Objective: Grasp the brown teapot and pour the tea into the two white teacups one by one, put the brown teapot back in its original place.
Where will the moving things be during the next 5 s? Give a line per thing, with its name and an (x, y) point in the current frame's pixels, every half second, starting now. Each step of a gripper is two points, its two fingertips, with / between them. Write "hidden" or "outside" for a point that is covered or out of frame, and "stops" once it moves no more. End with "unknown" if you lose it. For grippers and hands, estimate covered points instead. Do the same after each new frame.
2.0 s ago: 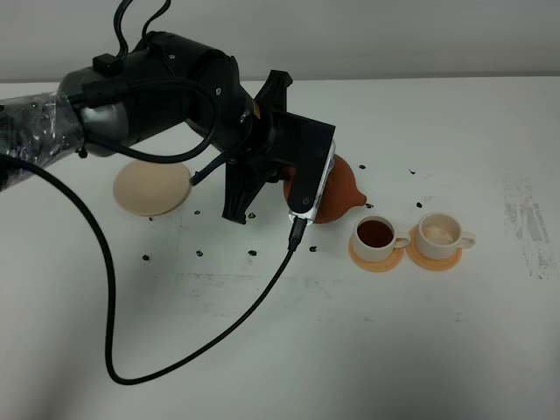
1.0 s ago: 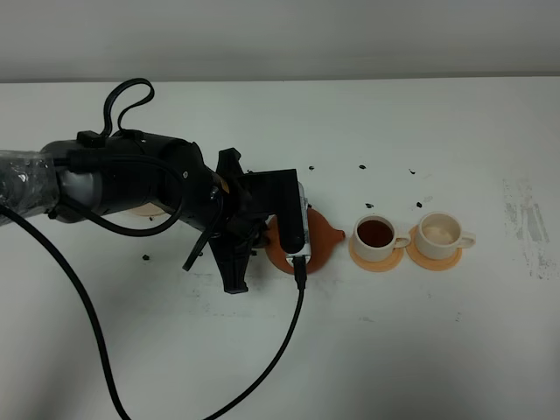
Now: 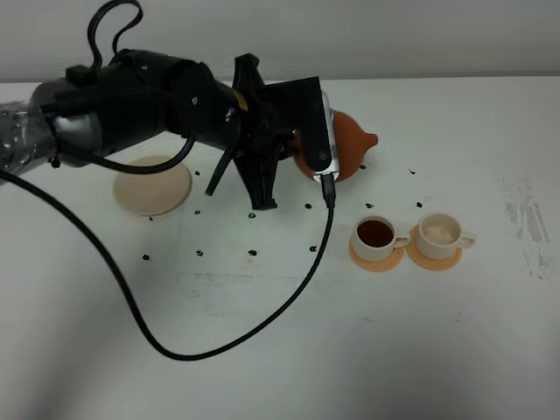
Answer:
brown clay teapot: (330, 146) (391, 156) (412, 160) (416, 164) (414, 167) (414, 173) (418, 175) (422, 176) (425, 178) (423, 177) (422, 171)
black robot gripper: (291, 152)/(290, 144) (352, 155)/(354, 146) (374, 150)/(379, 143) (384, 145)/(390, 139) (387, 142)/(394, 137) (390, 146)/(397, 141) (395, 147)/(402, 142) (401, 148)/(408, 143) (405, 149)/(413, 145) (403, 148)/(411, 143) (402, 143)/(410, 138)

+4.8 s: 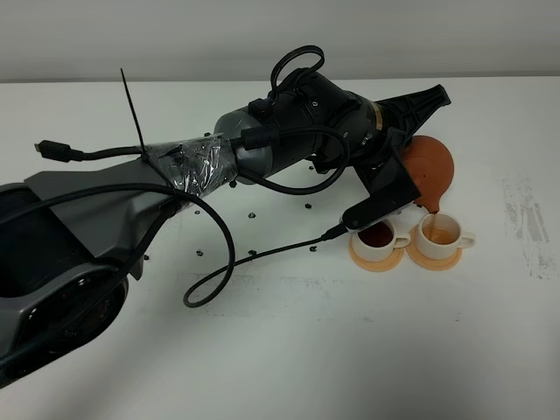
brown clay teapot: (422, 171) (422, 171) (426, 171) (431, 171) (436, 171) (438, 172) (442, 174) (446, 174) (449, 173) (451, 174) (454, 175)
black robot gripper: (402, 143)/(409, 138) (404, 143)/(412, 139) (409, 142)/(417, 139) (415, 142)/(424, 139) (422, 142)/(431, 139) (425, 142)/(434, 139) (431, 144)/(439, 142) (436, 144)/(445, 143) (441, 144)/(450, 143) stops

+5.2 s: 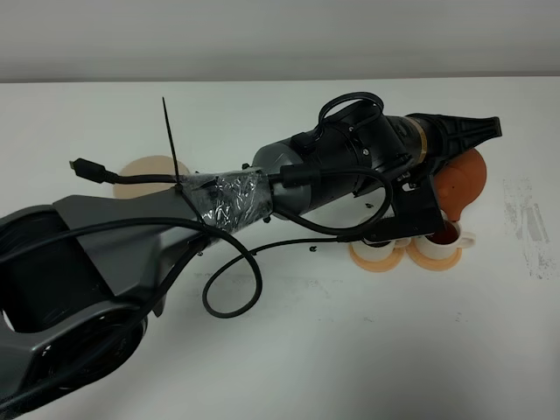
brown clay teapot: (455, 176) (465, 163) (469, 214) (456, 260) (443, 279) (432, 291) (440, 248) (313, 179) (214, 166) (155, 161) (148, 165)
black robot gripper: (445, 146)/(454, 144) (438, 138)/(446, 133) (423, 200)/(428, 192) (409, 254)/(411, 245) (398, 278)/(399, 269) (389, 295)/(388, 286) (393, 254)/(392, 245) (279, 199)/(275, 191) (189, 193)/(182, 186) (135, 190)/(127, 185) (128, 193)/(120, 188)

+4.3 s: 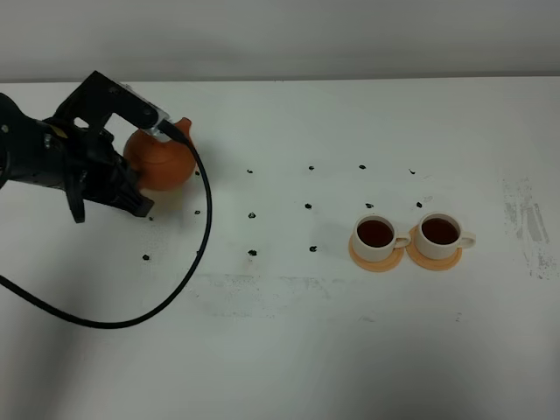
brown clay teapot: (158, 159) (151, 163) (143, 167) (136, 171) (141, 172) (142, 174) stops
black robot gripper: (138, 189)/(130, 184) (131, 192)/(123, 187) (124, 195)/(117, 190) (118, 198)/(110, 193) (121, 198)/(114, 193) (121, 200)/(113, 195) (120, 203)/(112, 198) (121, 202)/(113, 197) (87, 201)/(77, 180) (51, 199)/(39, 163) (21, 198)/(7, 148)

